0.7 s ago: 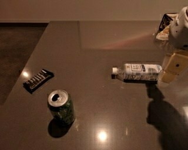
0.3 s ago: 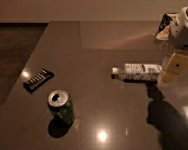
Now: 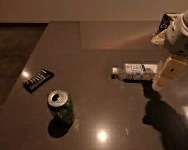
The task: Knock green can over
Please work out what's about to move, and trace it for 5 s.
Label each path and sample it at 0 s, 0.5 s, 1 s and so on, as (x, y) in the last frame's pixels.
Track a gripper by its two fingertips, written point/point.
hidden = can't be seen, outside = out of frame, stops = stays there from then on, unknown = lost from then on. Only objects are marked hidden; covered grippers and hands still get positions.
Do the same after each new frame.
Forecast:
green can: (61, 107) (61, 107) (61, 107) (61, 107) (61, 107) (61, 107) (61, 107) (61, 107) (59, 109) (58, 109) (66, 103)
robot gripper: (155, 88)/(152, 41) (141, 96)/(141, 51) (131, 101)/(131, 58) (124, 106)/(124, 63) (120, 110)/(120, 65) (98, 122)/(101, 73) (77, 129)/(85, 79) (58, 138)/(69, 83) (45, 136)/(56, 90) (39, 128)/(50, 95) (48, 117)/(58, 90)

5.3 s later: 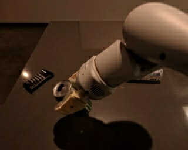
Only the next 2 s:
green can: (73, 98) (95, 98) (108, 98) (109, 99) (111, 99)
robot gripper: (56, 109)/(65, 85) (80, 108)/(88, 85) (95, 109)/(101, 87) (98, 110)/(102, 88) (100, 111)/(104, 89)

